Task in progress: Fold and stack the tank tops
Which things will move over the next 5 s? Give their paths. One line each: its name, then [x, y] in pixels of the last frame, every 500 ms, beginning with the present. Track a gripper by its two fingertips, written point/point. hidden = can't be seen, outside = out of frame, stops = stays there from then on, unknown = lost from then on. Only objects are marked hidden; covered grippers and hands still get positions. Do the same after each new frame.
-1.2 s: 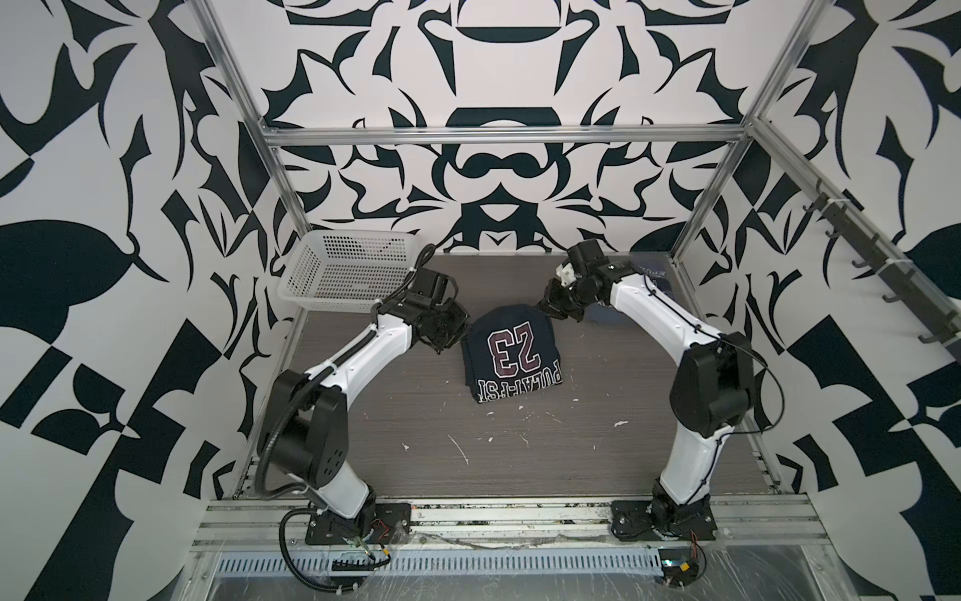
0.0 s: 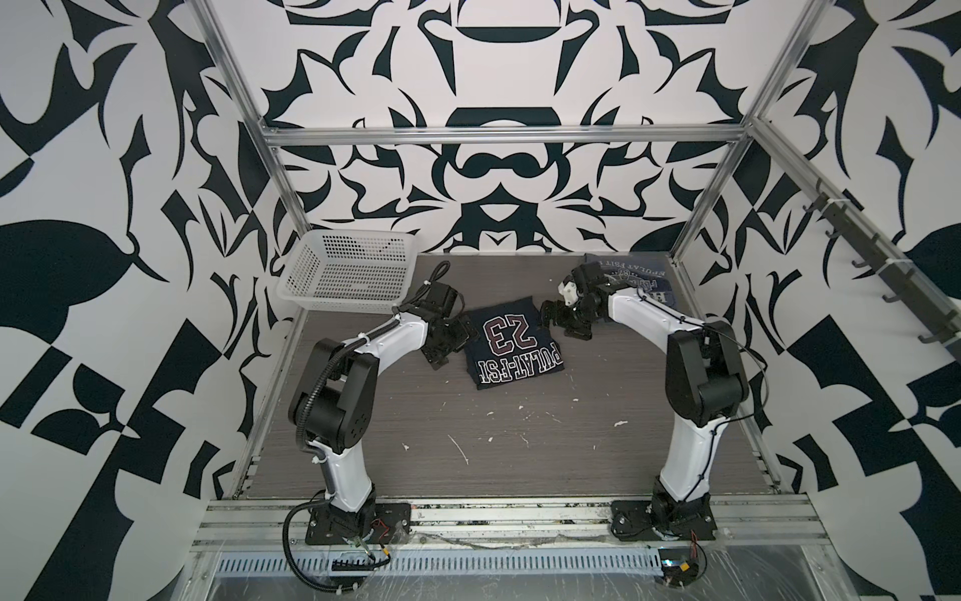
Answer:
navy number 23 tank top: [512, 343] [512, 343] [524, 335] [563, 306] [602, 278] [621, 280] [631, 288] stops
robot's left gripper: [448, 359]/[475, 338] [469, 353]/[486, 340] [498, 336]/[500, 334] [537, 277]/[540, 275] [577, 263]/[579, 262] [589, 265]/[593, 263] [568, 276]/[588, 266] [536, 291]/[566, 282] [418, 324]/[458, 317] [333, 377]/[373, 366] [338, 364]/[376, 354]
robot's right gripper: [537, 324]/[564, 333] [534, 336]/[551, 343] [551, 333]/[551, 334] [593, 283]/[593, 283] [636, 265]/[637, 265] [652, 273]/[653, 273] [660, 297]/[661, 298] [657, 288]/[679, 301] [634, 308]/[669, 323] [609, 355]/[646, 357] [605, 349]/[640, 349]

